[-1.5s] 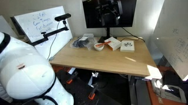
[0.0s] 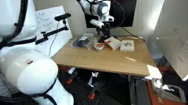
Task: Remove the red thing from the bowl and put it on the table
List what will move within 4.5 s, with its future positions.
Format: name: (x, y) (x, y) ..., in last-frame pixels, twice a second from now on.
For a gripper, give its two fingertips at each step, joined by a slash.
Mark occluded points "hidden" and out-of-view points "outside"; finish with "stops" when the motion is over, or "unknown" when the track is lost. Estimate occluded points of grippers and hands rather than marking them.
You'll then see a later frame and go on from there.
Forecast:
flat red strip: (103, 44) (103, 44) (103, 44) (103, 44) (104, 44) (105, 42) (108, 42) (110, 48) (108, 55) (106, 62)
gripper: (105, 39)/(99, 36) (101, 40)/(96, 38) (101, 44)/(97, 42) (100, 46)/(98, 44) (100, 46)/(98, 45) (102, 43)/(102, 43) (104, 44)/(104, 44) (105, 50)/(105, 50) (99, 56)/(99, 56) (101, 57)/(101, 55)

